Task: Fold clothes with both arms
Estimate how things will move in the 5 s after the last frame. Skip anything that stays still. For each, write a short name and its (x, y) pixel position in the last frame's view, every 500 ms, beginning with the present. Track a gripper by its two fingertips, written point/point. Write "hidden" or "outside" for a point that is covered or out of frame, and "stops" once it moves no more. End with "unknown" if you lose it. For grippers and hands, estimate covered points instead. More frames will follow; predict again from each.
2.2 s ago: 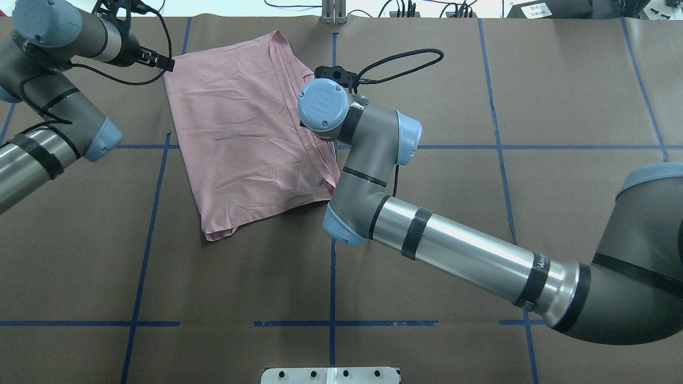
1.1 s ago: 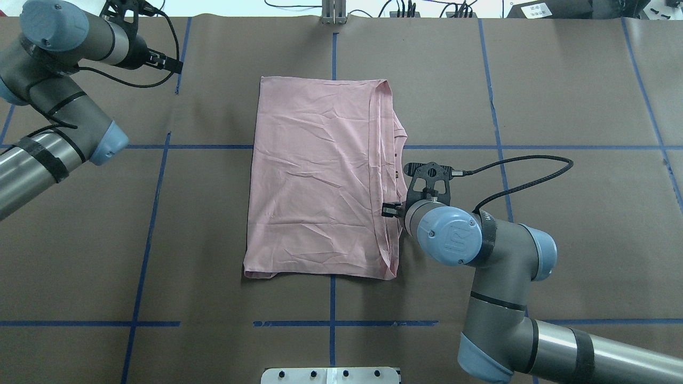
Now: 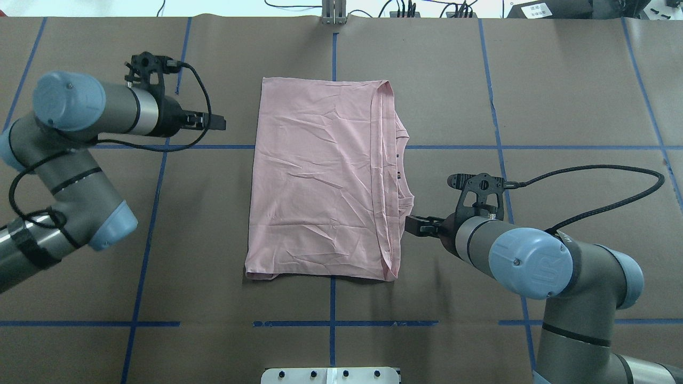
robot's left gripper: (192, 126)/(226, 129) (229, 230)/(267, 227) (242, 265)/(273, 261) (245, 268)/(270, 264) (246, 269)/(268, 266) (259, 267)/(260, 267) stops
robot's right gripper: (414, 220)/(455, 223) (415, 223)/(457, 226) (414, 224)/(455, 227) (411, 225)/(453, 228) (411, 226)/(452, 229) (410, 229)/(451, 232) (382, 245)/(421, 253) (364, 251)/(396, 260) (361, 252)/(388, 260) (363, 253)/(388, 261) (357, 252)/(382, 260)

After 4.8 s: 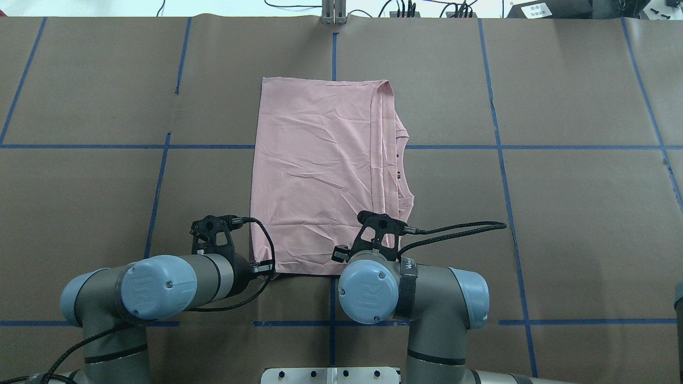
pink shirt: (327, 179) (327, 179) (327, 179) (328, 179) (328, 179) (328, 180) (329, 180) (329, 181) (327, 195) (322, 218) (319, 213)
robot's left gripper: (264, 267)/(264, 267) (264, 267)/(265, 267) (265, 267)/(266, 267) (265, 267)/(266, 267) (265, 267)/(266, 267) (265, 267)/(266, 267) (265, 267)/(266, 267) (266, 267)/(267, 267) (265, 271)/(266, 271) (244, 285)/(245, 285) (248, 216)/(249, 216)
robot's right gripper: (357, 252)/(382, 260) (359, 252)/(384, 260) (362, 251)/(387, 259) (365, 254)/(390, 262) (366, 257)/(389, 264) (370, 259)/(385, 263) (374, 261)/(375, 261) (371, 259)/(372, 259) (378, 258)/(379, 258) (392, 272)/(393, 272) (386, 241)/(388, 241)

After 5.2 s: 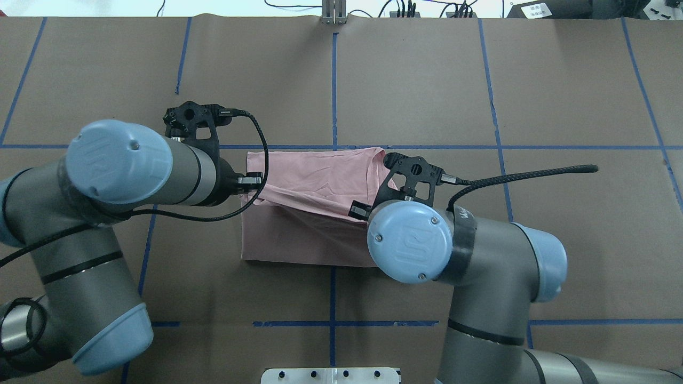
pink shirt: (319, 208) (320, 203) (316, 199) stops
robot's left gripper: (245, 189)/(245, 189) (250, 162)/(250, 162) (250, 155)/(251, 155) (217, 110)/(241, 114) (196, 99)/(234, 108) (120, 63)/(161, 83) outside/(24, 73) outside outside outside outside
robot's right gripper: (383, 218)/(384, 219) (371, 173)/(372, 174) (368, 160)/(371, 161) (360, 121)/(392, 124) (364, 116)/(403, 119) (459, 98)/(500, 95) (610, 96)/(652, 84) outside outside outside outside

